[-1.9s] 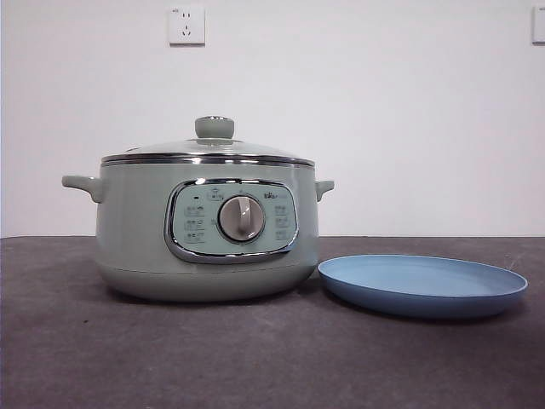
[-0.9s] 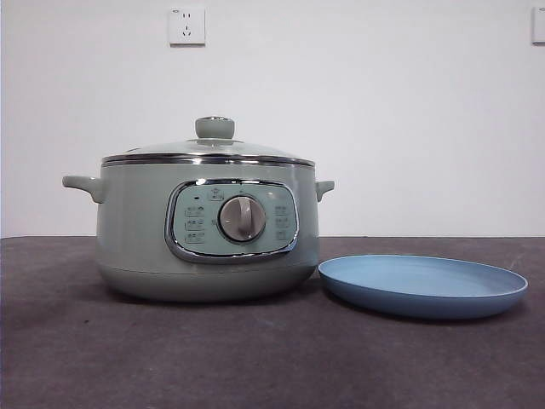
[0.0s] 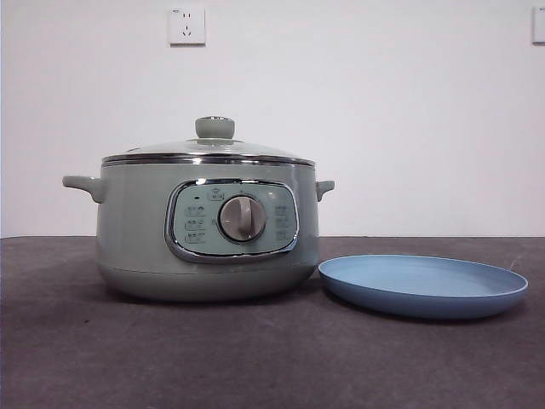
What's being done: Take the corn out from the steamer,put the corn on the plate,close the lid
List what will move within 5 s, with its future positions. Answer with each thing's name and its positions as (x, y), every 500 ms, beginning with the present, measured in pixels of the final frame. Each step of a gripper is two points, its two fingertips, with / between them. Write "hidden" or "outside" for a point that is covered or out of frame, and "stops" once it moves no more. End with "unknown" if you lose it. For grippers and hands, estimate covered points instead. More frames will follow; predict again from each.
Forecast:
glass lid with knob: (209, 147) (209, 147) (209, 147) (209, 147) (209, 147) (209, 147) (208, 146) (205, 134) (193, 79) (115, 1) hidden
left gripper: outside outside outside (157, 35)/(204, 18) (195, 106)/(246, 91) (200, 139)/(251, 137) (204, 138)/(242, 138) (199, 123)/(238, 123) (181, 60)/(227, 57) outside outside
right gripper: outside outside outside outside outside outside outside outside outside (423, 0)/(478, 8) (288, 18)/(352, 84)

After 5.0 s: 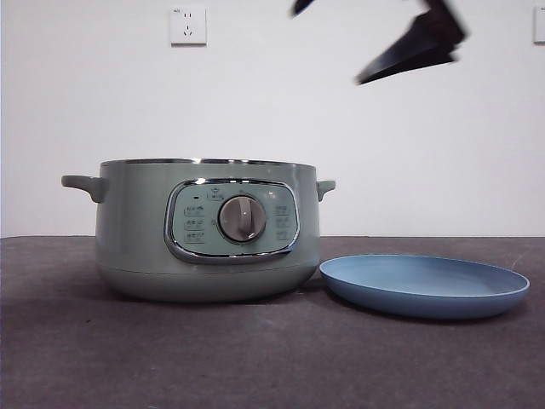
glass lid with knob: hidden hidden hidden hidden hidden hidden hidden hidden hidden (121, 3) (165, 55)
yellow corn cob: hidden hidden hidden hidden (247, 87) (382, 132) (436, 215) (428, 272) stops
right gripper: (292, 15)/(356, 82) (197, 100)/(270, 135) (176, 207)/(248, 216) (188, 205)/(227, 207) (216, 90)/(259, 86) (342, 138)/(386, 132) (395, 217)/(435, 210) (390, 271)/(426, 265) (386, 201)/(446, 211) (432, 49)/(516, 83) outside

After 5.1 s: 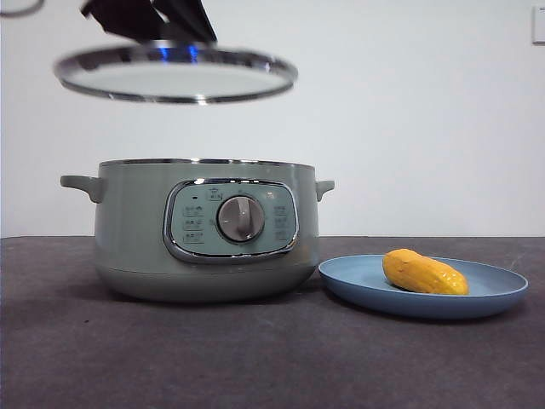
glass lid with knob: (176, 68) (203, 121) (206, 141) (207, 146) stops
left gripper: (170, 45)/(215, 43) (195, 102)/(236, 101) (201, 130)/(240, 130) (203, 137)/(240, 138) (203, 137)/(240, 138) (197, 140)/(247, 139) (191, 101)/(243, 89) (141, 35)/(197, 8) outside outside outside

